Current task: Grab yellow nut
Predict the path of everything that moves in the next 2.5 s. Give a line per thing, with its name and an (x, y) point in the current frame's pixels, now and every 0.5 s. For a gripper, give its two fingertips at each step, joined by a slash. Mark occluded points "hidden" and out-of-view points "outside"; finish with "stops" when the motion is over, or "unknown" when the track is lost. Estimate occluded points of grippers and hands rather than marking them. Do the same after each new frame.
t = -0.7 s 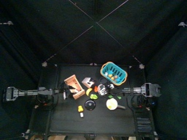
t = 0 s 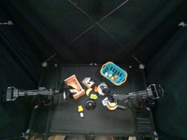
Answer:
robot's right gripper: (102, 103)/(107, 100) (107, 109)/(112, 108) (106, 107)/(111, 108) (107, 105)/(112, 107) (106, 107)/(112, 109) (107, 106)/(113, 109)

